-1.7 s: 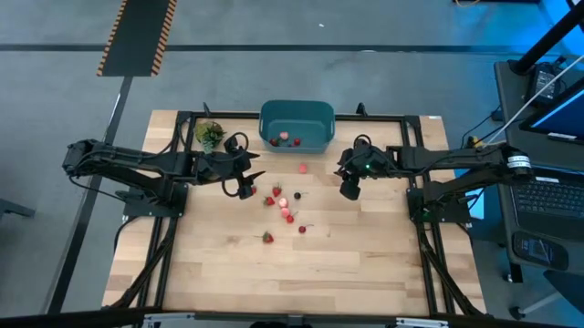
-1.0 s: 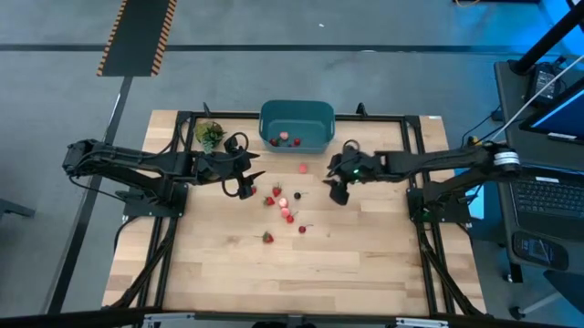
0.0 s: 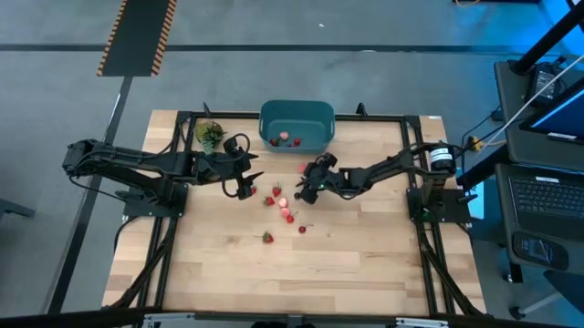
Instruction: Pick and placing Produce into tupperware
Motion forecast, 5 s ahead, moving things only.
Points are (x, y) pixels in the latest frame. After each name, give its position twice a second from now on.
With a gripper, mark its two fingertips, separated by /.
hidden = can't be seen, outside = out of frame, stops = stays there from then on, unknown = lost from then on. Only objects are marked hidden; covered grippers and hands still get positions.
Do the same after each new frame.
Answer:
small pink peach: (303, 169) (303, 169) (302, 170) (300, 164) (300, 142) (309, 111) (302, 109) (291, 121) (283, 127) (285, 133) hidden
robot's left gripper: (258, 157)/(263, 172) (258, 157)/(263, 172) (258, 157)/(263, 172) (258, 157)/(263, 172) (258, 157)/(263, 172) (258, 155)/(262, 170) (256, 126)/(263, 141) (254, 105)/(262, 119) (247, 95)/(256, 108) stops
robot's right gripper: (301, 177)/(309, 166) (299, 173)/(307, 163) (300, 173)/(304, 168) (293, 171)/(296, 166) (295, 143)/(298, 137) (308, 114)/(312, 108) (302, 112)/(304, 107) (290, 127)/(291, 122) (285, 132)/(287, 128) stops

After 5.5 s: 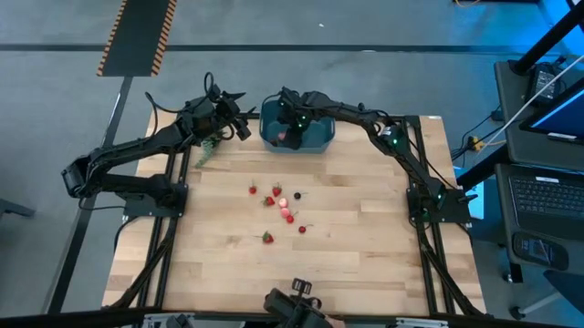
robot's left gripper: (246, 94)/(255, 107) (246, 94)/(255, 107) (246, 94)/(255, 107) (246, 96)/(255, 108) (248, 99)/(258, 111) (269, 150)/(272, 165) (263, 177)/(265, 192) (260, 185)/(262, 199) (241, 184)/(244, 198) (243, 179)/(247, 191) (243, 176)/(248, 187)
robot's right gripper: (291, 137)/(293, 132) (290, 139)/(294, 131) (288, 132)/(291, 124) (298, 135)/(301, 126) (313, 137)/(317, 128) (324, 168)/(327, 158) (323, 183)/(326, 173) (321, 181)/(323, 171) stops

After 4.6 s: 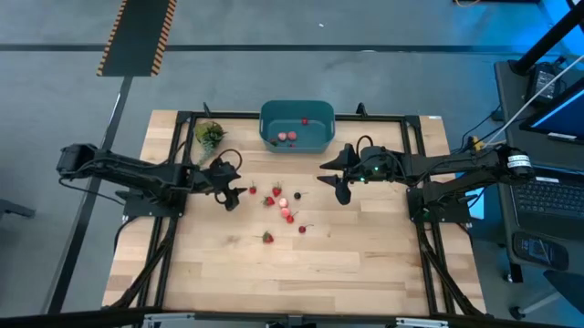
small red strawberry: (253, 190) (253, 190) (253, 190) (253, 190) (253, 190) (253, 189) (256, 184) (276, 176) (293, 170) stops
robot's left gripper: (242, 178)/(247, 189) (244, 177)/(250, 187) (245, 181)/(250, 192) (245, 184)/(250, 195) (249, 184)/(255, 195) (250, 184)/(255, 194) (253, 186)/(255, 190) (267, 182)/(267, 182) (266, 181)/(267, 183) (266, 181)/(269, 190) (264, 172)/(267, 184)
robot's right gripper: (318, 178)/(320, 168) (318, 178)/(320, 168) (318, 178)/(320, 168) (318, 178)/(320, 168) (318, 178)/(320, 168) (318, 178)/(320, 168) (318, 179)/(320, 168) (318, 179)/(320, 168) (318, 179)/(320, 168) (318, 179)/(320, 168) (306, 188)/(308, 177)

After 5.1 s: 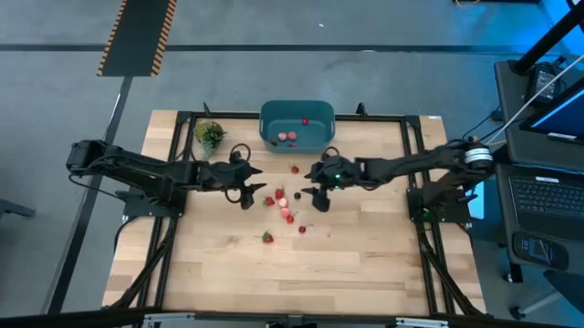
robot's right gripper: (302, 191)/(305, 178) (298, 199)/(300, 185) (296, 203)/(297, 190) (296, 201)/(296, 192) (287, 195)/(287, 188) (278, 141)/(280, 134) (289, 120)/(291, 116) (285, 133)/(288, 129) (282, 138)/(285, 134) stops

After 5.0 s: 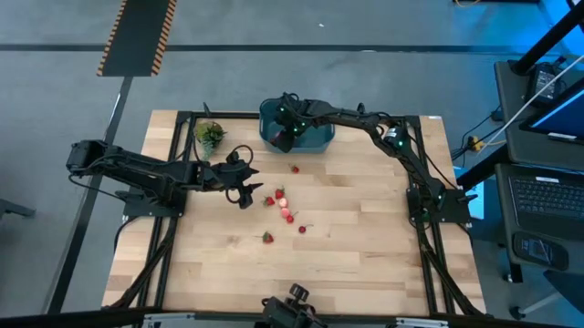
robot's left gripper: (259, 173)/(263, 183) (259, 173)/(263, 183) (259, 173)/(263, 183) (259, 172)/(263, 183) (259, 172)/(263, 183) (260, 175)/(264, 185) (273, 213)/(273, 226) (269, 229)/(267, 242) stops
robot's right gripper: (282, 139)/(286, 134) (281, 130)/(285, 124) (299, 147)/(301, 139) (320, 162)/(322, 153) (325, 195)/(325, 186) (312, 224)/(311, 214) (309, 227)/(308, 218) (306, 234)/(305, 220) (303, 237)/(302, 225) stops

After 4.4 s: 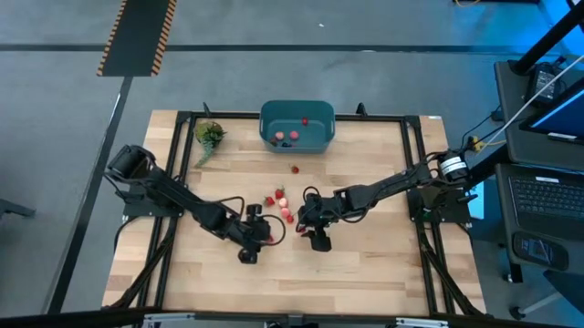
large red strawberry: (267, 238) hidden hidden hidden (269, 212) (276, 189) (276, 143) (286, 120) (296, 111) (294, 110) (293, 115)
robot's left gripper: (269, 230)/(268, 243) (270, 231)/(269, 243) (270, 231)/(270, 243) (270, 232)/(270, 240) (272, 212)/(272, 220) (280, 184)/(280, 193) (282, 140)/(282, 146) (293, 121)/(293, 126) (297, 108)/(299, 113) (296, 109)/(298, 115) (295, 115)/(297, 121)
robot's right gripper: (303, 237)/(301, 224) (303, 237)/(301, 224) (303, 237)/(301, 224) (303, 237)/(302, 224) (303, 237)/(302, 224) (303, 237)/(302, 224) (303, 226)/(303, 213) (313, 169)/(315, 157) (349, 128)/(354, 118) (362, 120)/(369, 110) (364, 124)/(371, 114)

